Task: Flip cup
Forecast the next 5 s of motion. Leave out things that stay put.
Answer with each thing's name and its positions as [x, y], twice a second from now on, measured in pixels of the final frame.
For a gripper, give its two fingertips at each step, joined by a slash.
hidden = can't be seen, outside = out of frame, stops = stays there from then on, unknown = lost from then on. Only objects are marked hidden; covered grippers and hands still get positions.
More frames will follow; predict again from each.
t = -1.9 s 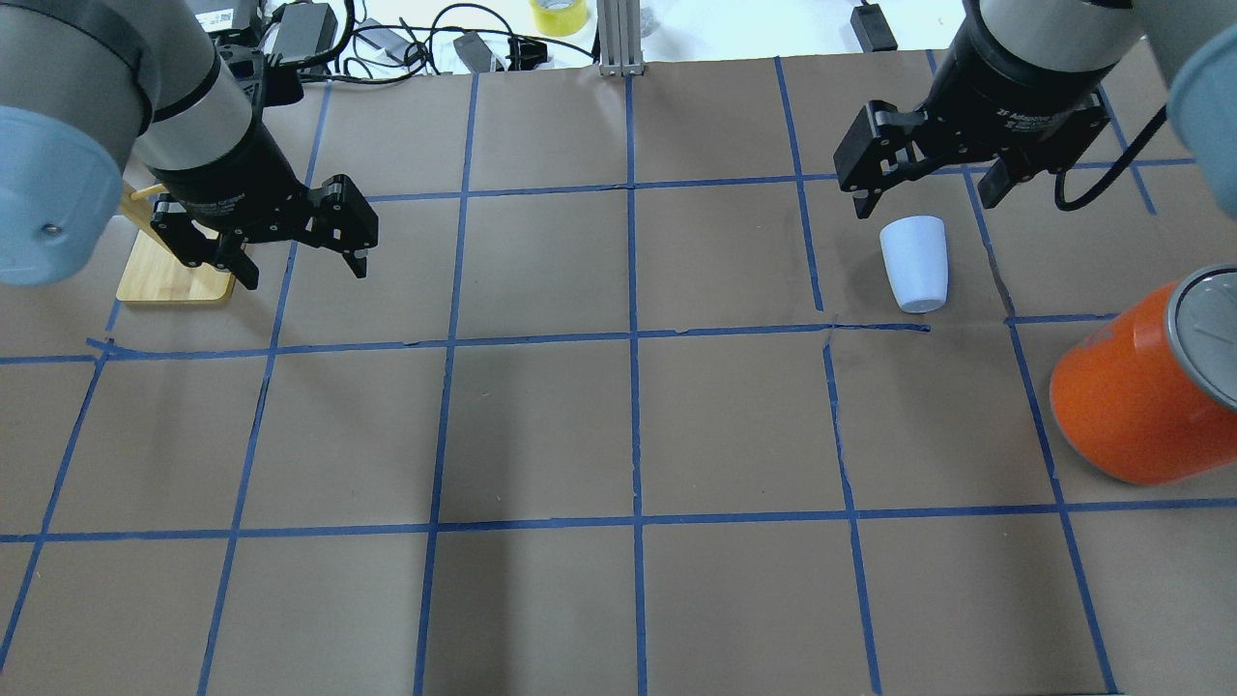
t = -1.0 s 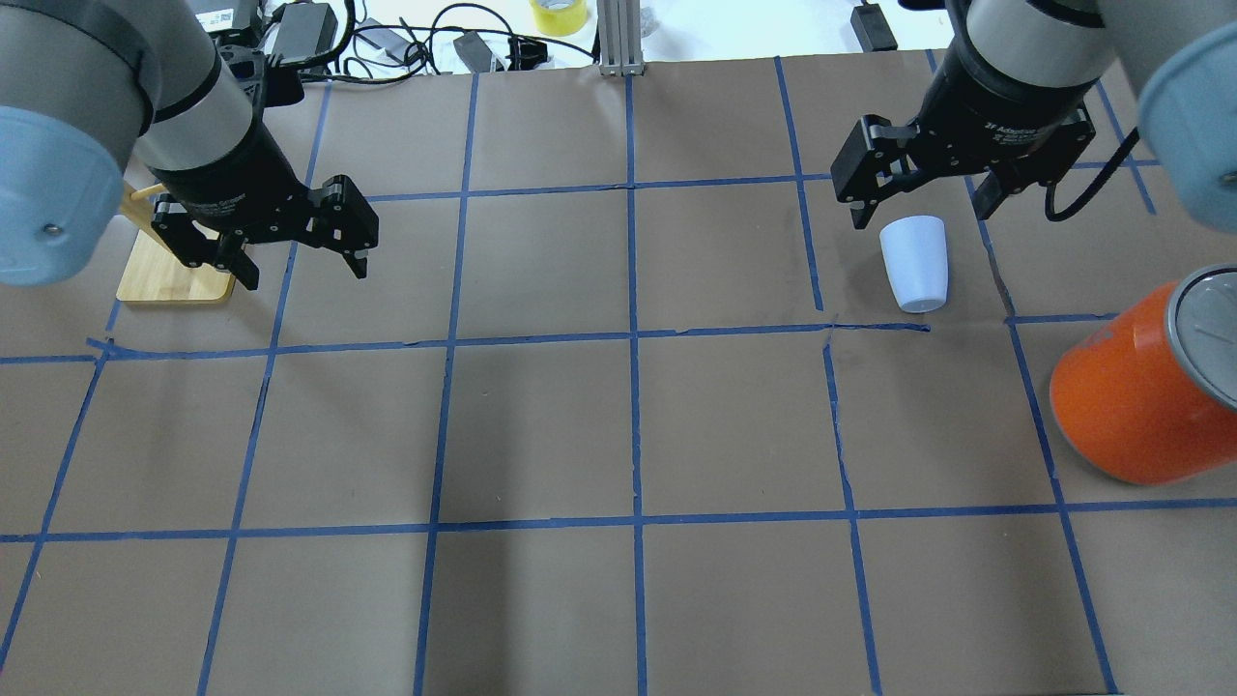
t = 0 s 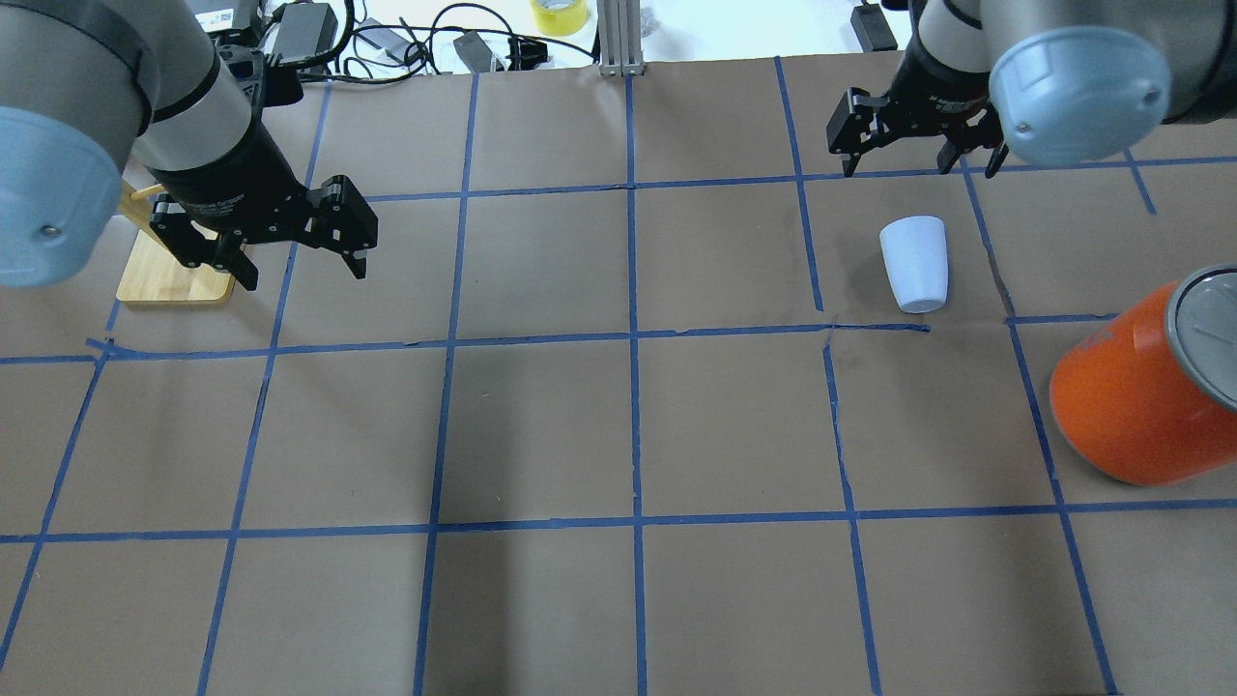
pale blue cup: [916, 263] [916, 263] [916, 263] [916, 264] [918, 267] [920, 268] [880, 264] [734, 285] [630, 300] [617, 303] [604, 306]
robot's right gripper: [853, 168]/[940, 166] [874, 194]/[950, 191] [883, 218]/[952, 213] [873, 236]/[940, 231] [871, 253]/[936, 246] [874, 260]/[934, 249] [854, 244]/[907, 228] [691, 256]/[741, 228] [585, 307]/[623, 265] [571, 326]/[585, 273] [575, 334]/[584, 281]

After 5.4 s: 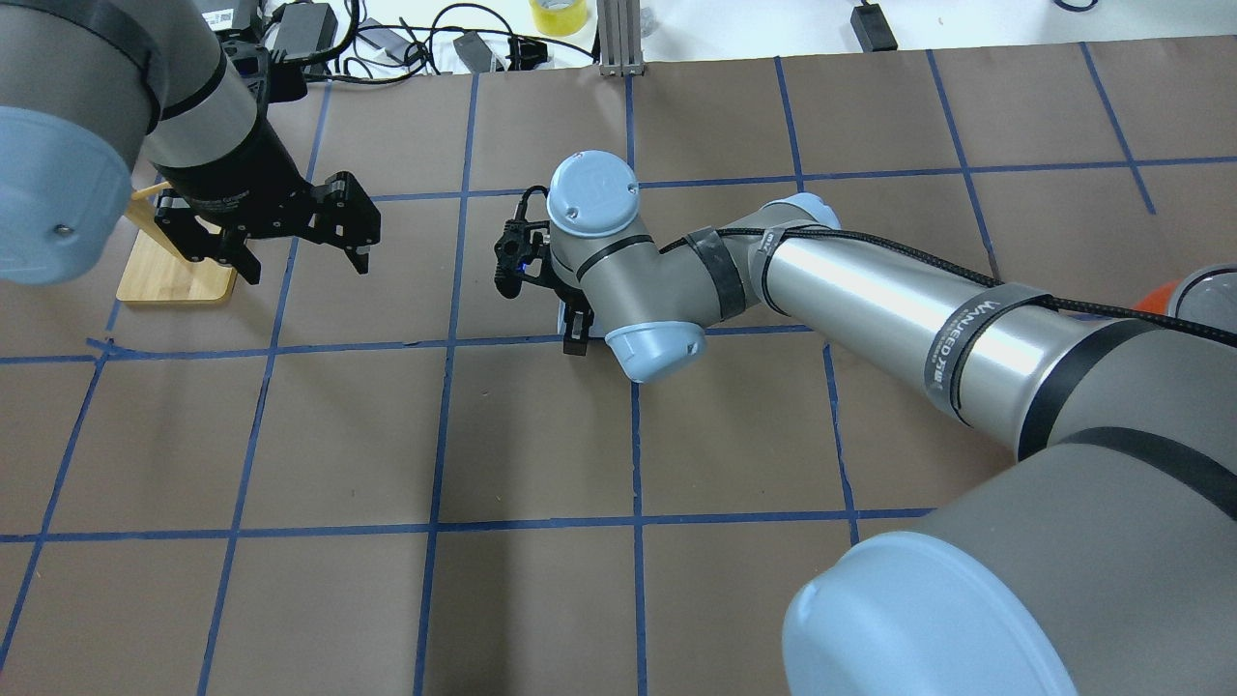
pale blue cup: [595, 307] [581, 306] [572, 305] [572, 305] [572, 305] [572, 305] [572, 305] [570, 305] [564, 305] [534, 288] [479, 253]
robot's left gripper: [263, 276]/[361, 265] [263, 276]/[362, 265] [264, 277]/[362, 266] [267, 289]/[364, 278] [357, 290]/[438, 271] [435, 294]/[500, 272] [495, 289]/[553, 263] [525, 302]/[582, 276] [545, 308]/[587, 288] [570, 276]/[580, 270] [533, 250]/[537, 248]
robot's right gripper: [576, 337]/[585, 285] [564, 330]/[574, 271] [576, 330]/[590, 268] [661, 285]/[690, 224] [773, 265]/[832, 206] [826, 238]/[917, 195] [873, 216]/[974, 191] [889, 205]/[993, 188] [896, 199]/[1001, 182] [917, 190]/[1024, 176] [925, 189]/[1034, 177]

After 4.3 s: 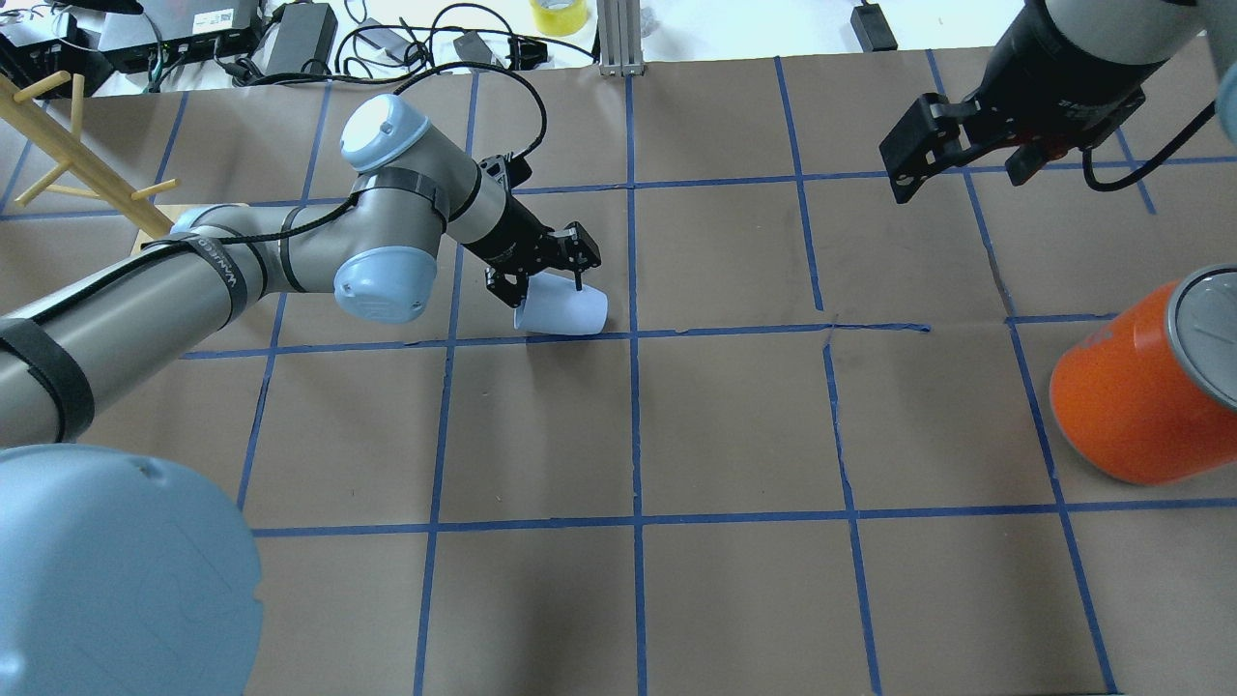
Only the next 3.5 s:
pale blue cup: [560, 305] [506, 270] [451, 235] [393, 221] [374, 233] [370, 244] stops
robot's left gripper: [564, 297]/[585, 287] [557, 260]/[561, 258] [492, 225]/[496, 224] [409, 207]/[413, 206] [393, 223]/[397, 223] [390, 236]/[394, 235] [373, 238]/[411, 234] [354, 223]/[427, 211]
robot's right gripper: [902, 192]/[1007, 177] [925, 188]/[1033, 176] [934, 188]/[1043, 174] [944, 171]/[1056, 153] [948, 163]/[1059, 146] [937, 170]/[1046, 152] stops

